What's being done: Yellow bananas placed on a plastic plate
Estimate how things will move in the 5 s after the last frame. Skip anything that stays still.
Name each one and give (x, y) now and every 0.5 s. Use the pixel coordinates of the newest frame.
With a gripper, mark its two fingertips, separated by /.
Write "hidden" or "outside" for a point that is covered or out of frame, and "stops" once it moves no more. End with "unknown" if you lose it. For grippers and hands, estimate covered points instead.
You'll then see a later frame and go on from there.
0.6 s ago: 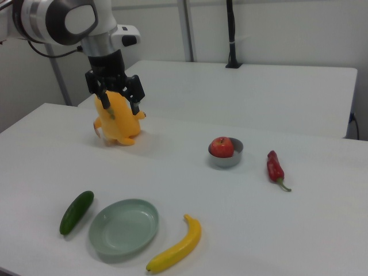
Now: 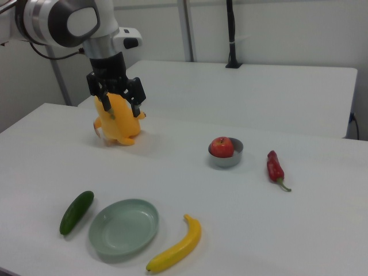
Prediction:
yellow banana: (179, 250) (179, 250) (179, 250) (179, 250) (179, 250) (179, 250) (179, 250) (180, 249) (180, 249) (181, 248) (156, 207)
gripper: (137, 116)/(110, 110) (138, 120)/(112, 115) (141, 143)/(116, 137) (168, 175)/(141, 166) (210, 225)/(178, 213) (217, 253)/(187, 237) (214, 248)/(186, 232) (208, 238)/(181, 226) (200, 237)/(190, 233) (205, 239)/(195, 235) (195, 202)/(183, 198)

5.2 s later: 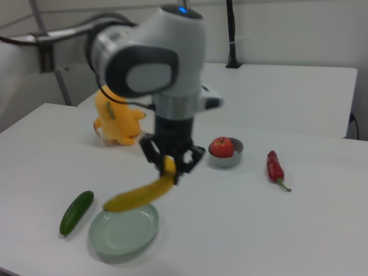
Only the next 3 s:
yellow banana: (147, 193) (124, 190) (106, 190) (115, 207) (125, 224) (128, 228) (128, 228)
gripper: (179, 184)/(166, 181) (120, 159)/(109, 156) (133, 184)/(124, 182) (148, 209)/(139, 207) (151, 215)/(134, 212) (155, 190)/(128, 186) (138, 125)/(110, 122)

